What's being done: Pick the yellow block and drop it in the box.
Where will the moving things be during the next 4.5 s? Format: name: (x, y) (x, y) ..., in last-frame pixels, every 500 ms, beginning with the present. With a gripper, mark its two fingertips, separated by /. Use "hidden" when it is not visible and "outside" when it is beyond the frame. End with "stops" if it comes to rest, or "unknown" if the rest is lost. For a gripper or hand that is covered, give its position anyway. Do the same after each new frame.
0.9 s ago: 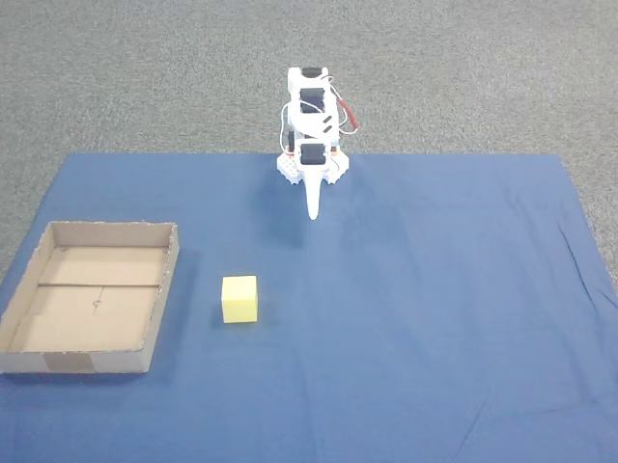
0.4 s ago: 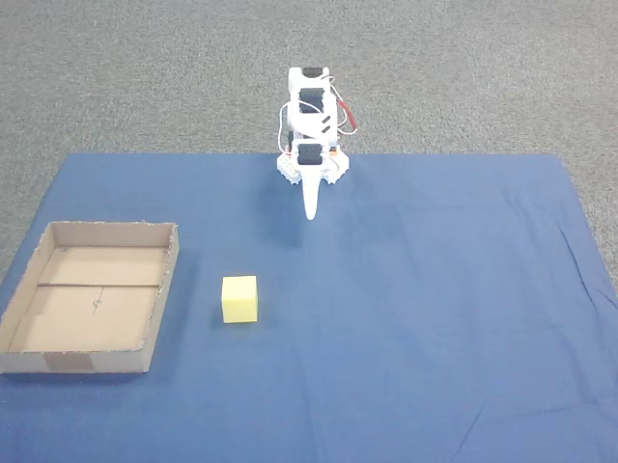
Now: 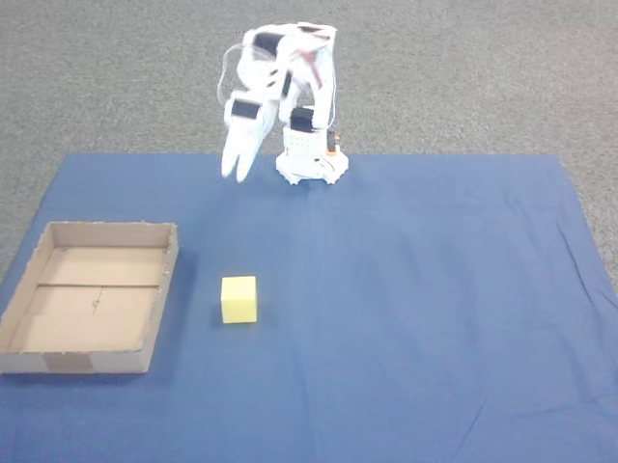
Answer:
yellow block: (239, 299) (239, 299) (238, 295) (163, 176) (114, 254) (90, 288) stops
white robot gripper: (225, 176)/(239, 180) (222, 278)/(229, 260) (240, 310)/(242, 287) (154, 184)/(173, 177) (107, 250)/(127, 243) (150, 174)/(161, 174) (265, 172)/(267, 172) (314, 217)/(314, 213) stops

